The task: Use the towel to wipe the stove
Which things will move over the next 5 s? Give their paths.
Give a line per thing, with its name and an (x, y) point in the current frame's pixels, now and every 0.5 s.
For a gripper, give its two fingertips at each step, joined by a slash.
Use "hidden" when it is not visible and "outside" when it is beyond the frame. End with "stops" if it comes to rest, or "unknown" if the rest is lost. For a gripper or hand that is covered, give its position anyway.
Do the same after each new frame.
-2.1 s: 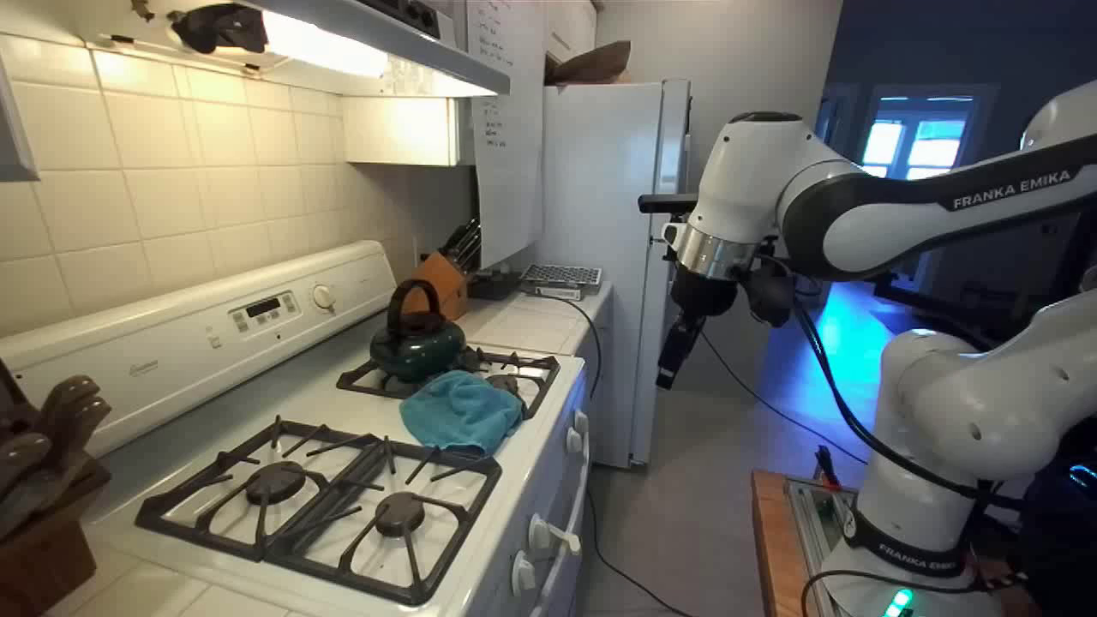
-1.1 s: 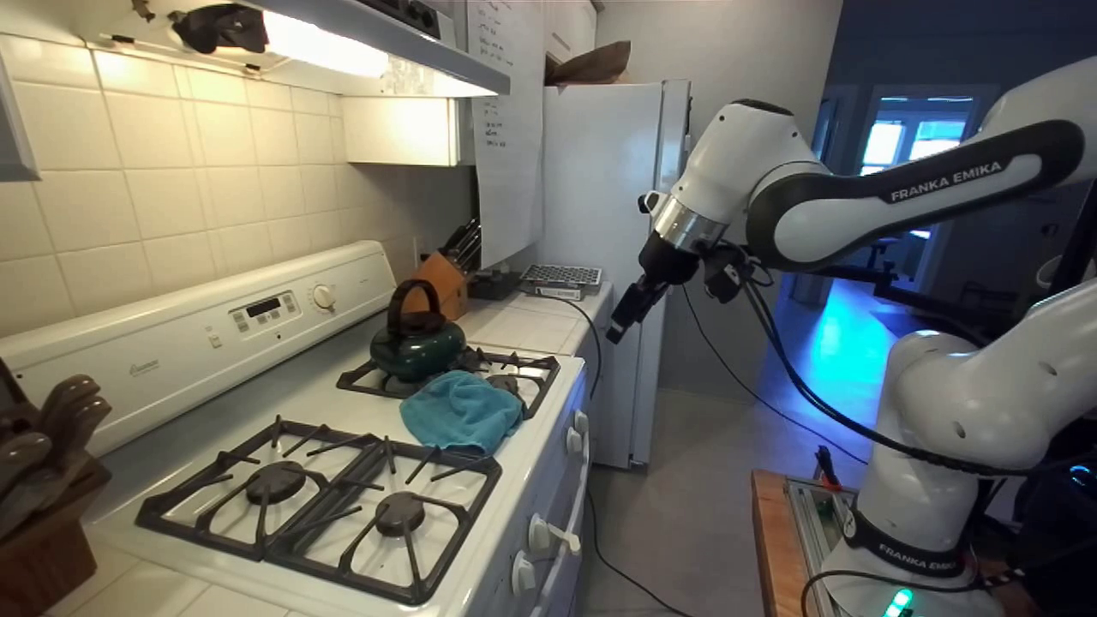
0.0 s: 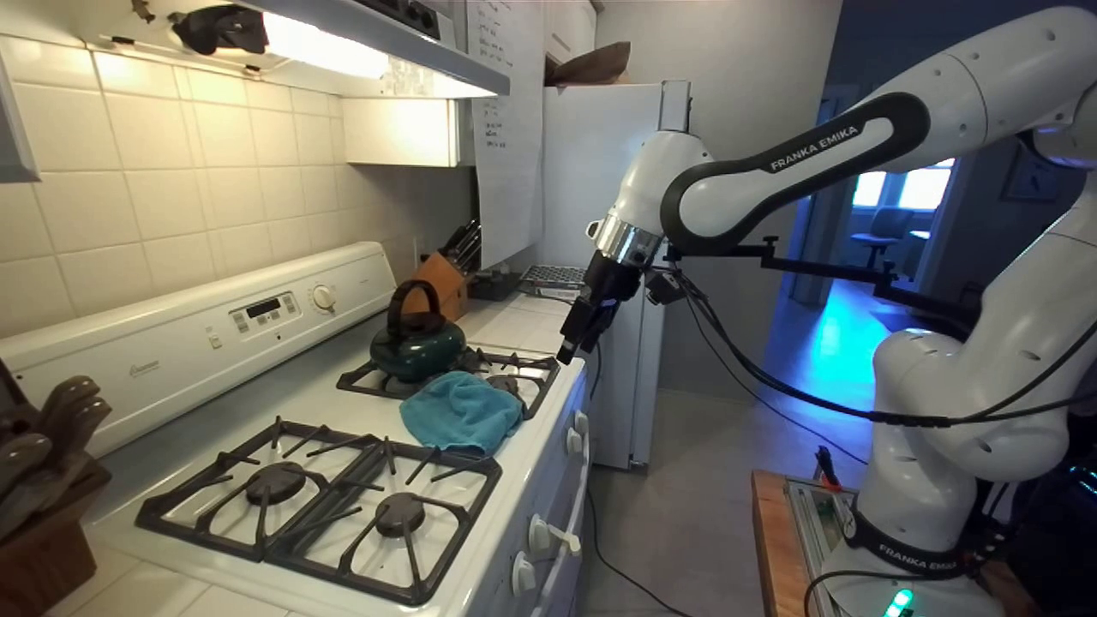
gripper: (584, 350)/(563, 361) (587, 351)/(574, 361) (573, 358)/(562, 371) (554, 373)/(541, 393) (549, 371)/(535, 391) (549, 373)/(542, 395) (543, 372)/(533, 393) (521, 393)/(498, 409) (510, 402)/(480, 415) (510, 414)/(486, 425) (501, 422)/(494, 426)

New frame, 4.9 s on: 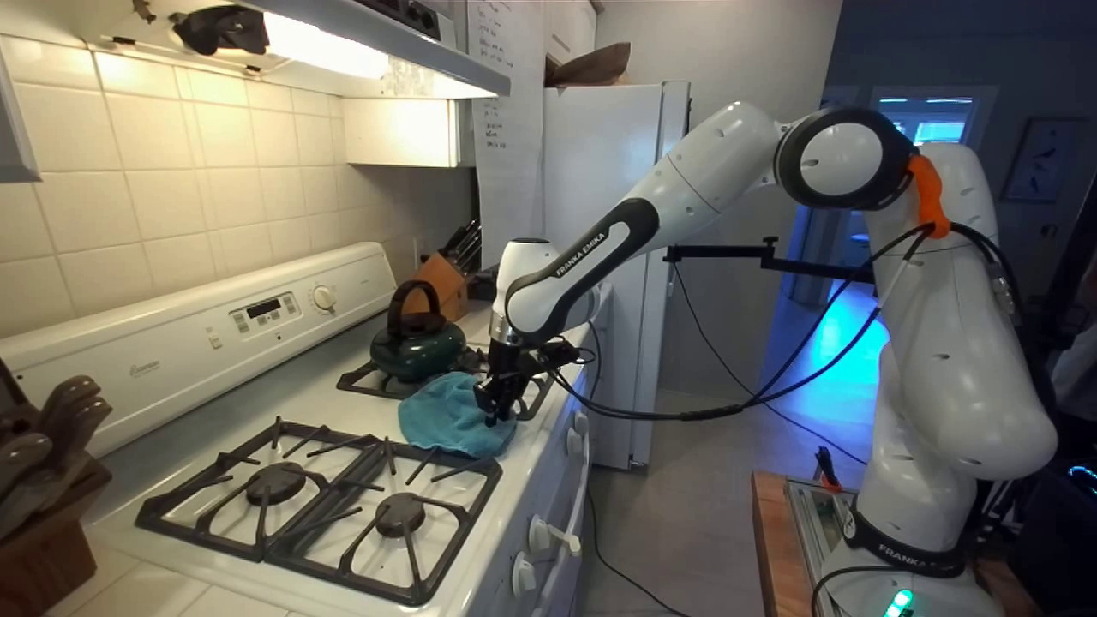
blue towel: (456, 415) (456, 415) (464, 416) (464, 416) (464, 416) (464, 416) (463, 415) (468, 414) (483, 417) (493, 422) (495, 423)
gripper: (503, 419)/(491, 425) (503, 427)/(501, 427) (515, 420)/(510, 423) (511, 394)/(493, 407) (506, 396)/(482, 416) (493, 410)/(480, 422) (480, 416)/(478, 418) (478, 393)/(475, 395) (498, 402)/(496, 403) (519, 430)/(517, 432) (522, 435)/(520, 437)

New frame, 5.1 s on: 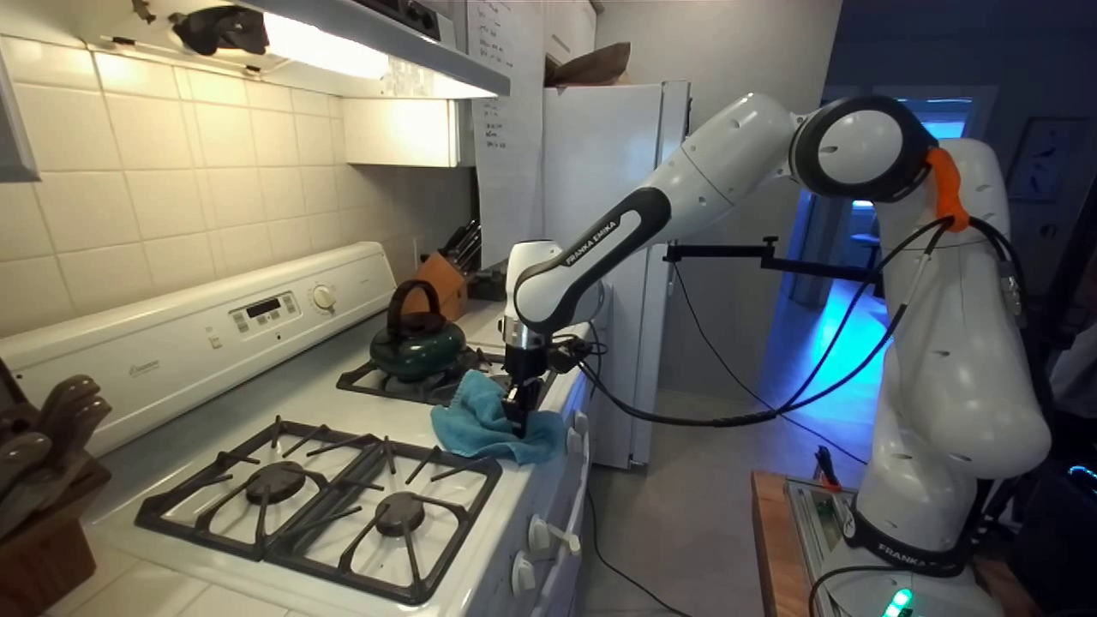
blue towel: (495, 423) (492, 430) (492, 435) (510, 432) (511, 435) (509, 444) (509, 451) (511, 465) (508, 479) (500, 492) (494, 501)
gripper: (522, 435)/(520, 437) (514, 445)/(513, 447) (511, 452)/(510, 454) (537, 432)/(536, 434) (536, 436)/(535, 438) (528, 449)/(528, 452) (522, 463)/(522, 466) (515, 473)/(515, 476) (507, 488)/(507, 491) (501, 498)/(501, 502) (495, 511)/(494, 514)

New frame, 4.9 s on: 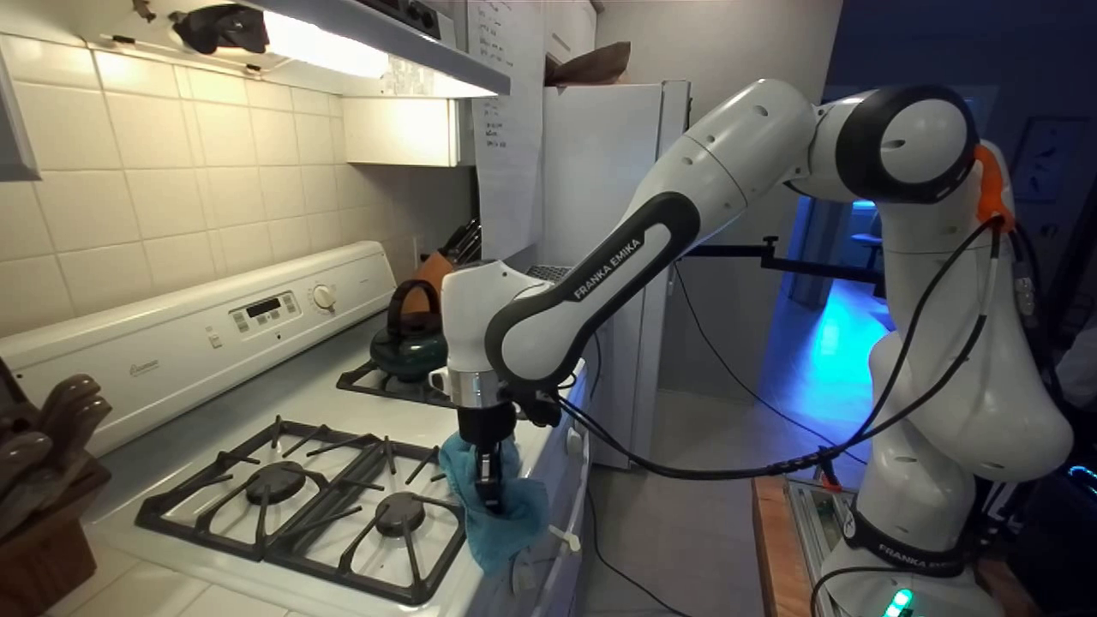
blue towel: (494, 502) (495, 491) (504, 477) (525, 456) (547, 435) (557, 425) (567, 415) (574, 405) (574, 401) (560, 407) (552, 422)
gripper: (496, 509)/(495, 513) (495, 510)/(494, 514) (516, 471)/(515, 474) (542, 441)/(540, 443) (576, 426)/(574, 428) (581, 407)/(579, 409) (588, 396)/(586, 397) (591, 383)/(589, 384) (594, 378)/(591, 379) (569, 390)/(566, 390) (534, 409)/(531, 409)

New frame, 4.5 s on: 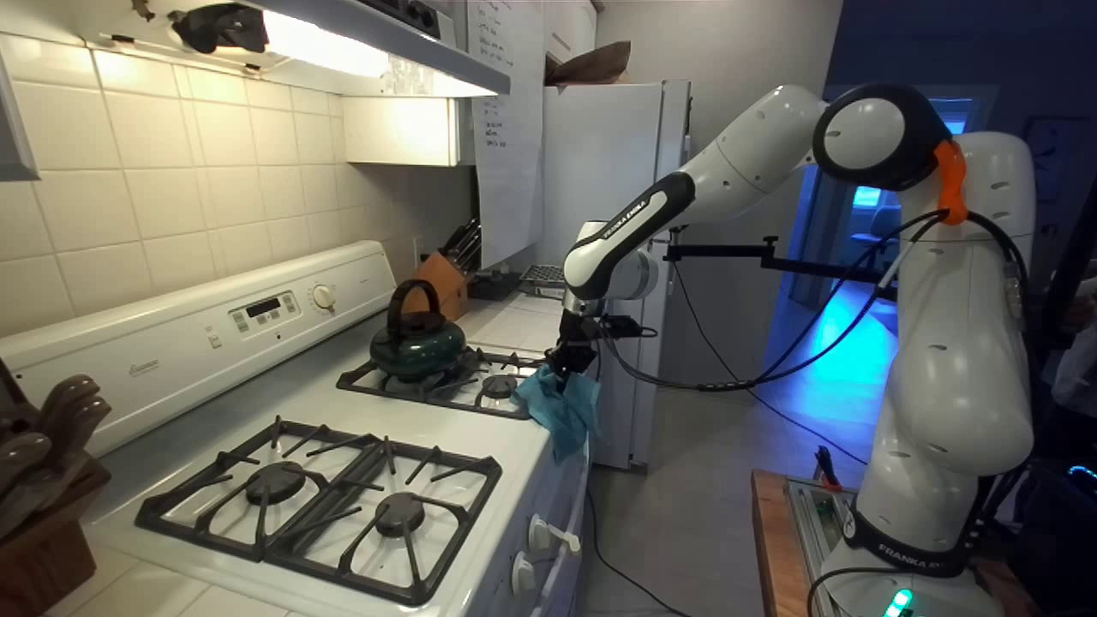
blue towel: (559, 408) (551, 423) (544, 434) (534, 427) (514, 420) (494, 416) (484, 415) (497, 422) (517, 430) (525, 430) (526, 428)
gripper: (566, 391)/(563, 391) (533, 410)/(531, 411) (525, 425)/(522, 426) (512, 421)/(511, 422) (491, 420)/(490, 421) (469, 420)/(468, 422) (460, 422)/(459, 424) (474, 431)/(473, 433) (500, 435)/(499, 436) (508, 423)/(503, 430) (511, 400)/(497, 416)

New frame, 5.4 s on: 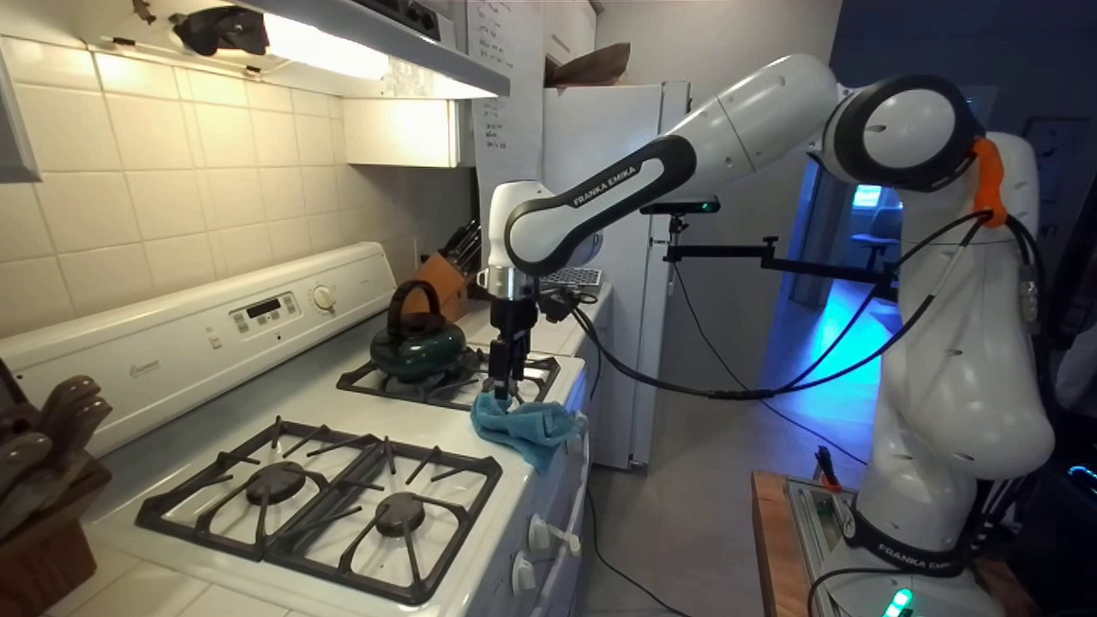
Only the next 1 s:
gripper: (518, 379)/(503, 397) (536, 358)/(524, 378) (543, 350)/(531, 370)

